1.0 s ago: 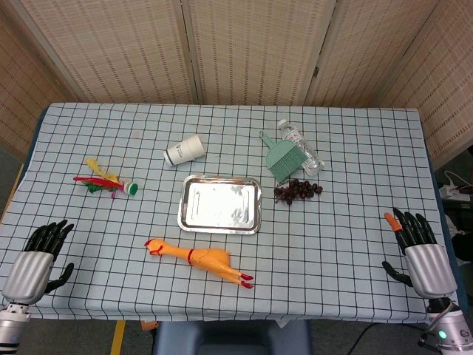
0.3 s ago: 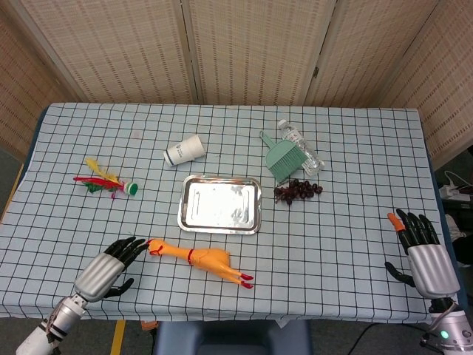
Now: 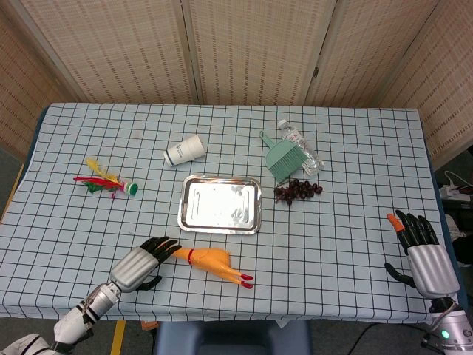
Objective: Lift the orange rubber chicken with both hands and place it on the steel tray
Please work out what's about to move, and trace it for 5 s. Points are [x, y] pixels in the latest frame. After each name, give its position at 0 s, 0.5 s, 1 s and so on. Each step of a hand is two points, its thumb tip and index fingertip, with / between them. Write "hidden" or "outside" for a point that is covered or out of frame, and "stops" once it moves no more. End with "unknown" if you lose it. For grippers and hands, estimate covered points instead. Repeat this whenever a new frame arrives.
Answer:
orange rubber chicken: [202, 260] [202, 260] [205, 270] [212, 264] [213, 264] [216, 263] [220, 264] stops
left robot hand: [160, 277]/[180, 246] [166, 271]/[187, 243] [176, 271]/[184, 260] [180, 271]/[186, 261] [181, 270]/[187, 259] [183, 269]/[190, 259] [189, 272]/[196, 261] [189, 271]/[196, 261] stops
right robot hand: [386, 265]/[388, 215] [387, 266]/[391, 215] [387, 266]/[390, 216] [378, 269]/[378, 219] [320, 278]/[306, 227] [270, 282]/[249, 233] [240, 279]/[220, 232] [230, 279]/[218, 250] [234, 280]/[220, 253] [242, 283]/[219, 239] [237, 282]/[219, 248]

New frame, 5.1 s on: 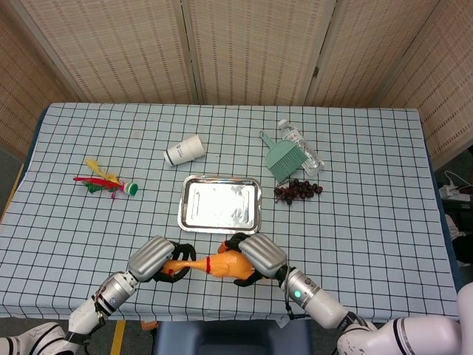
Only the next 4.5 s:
orange rubber chicken: [221, 266] [222, 264] [224, 257] [225, 230] [224, 201] [222, 196] [225, 196] [227, 194] [231, 196] [231, 197]
left robot hand: [188, 268]/[194, 260] [190, 268]/[196, 260] [191, 261]/[197, 252] [193, 236]/[197, 227] [194, 210]/[197, 200] [194, 204]/[197, 195] [196, 204]/[200, 195] [197, 202]/[201, 187] [198, 206]/[204, 173] [189, 209]/[196, 170]
right robot hand: [235, 282]/[219, 251] [237, 280]/[219, 240] [256, 275]/[236, 218] [286, 262]/[271, 202] [300, 259]/[285, 202] [298, 256]/[284, 200] [297, 256]/[283, 200] [298, 257]/[284, 201] [300, 257]/[286, 201] [310, 255]/[296, 197]

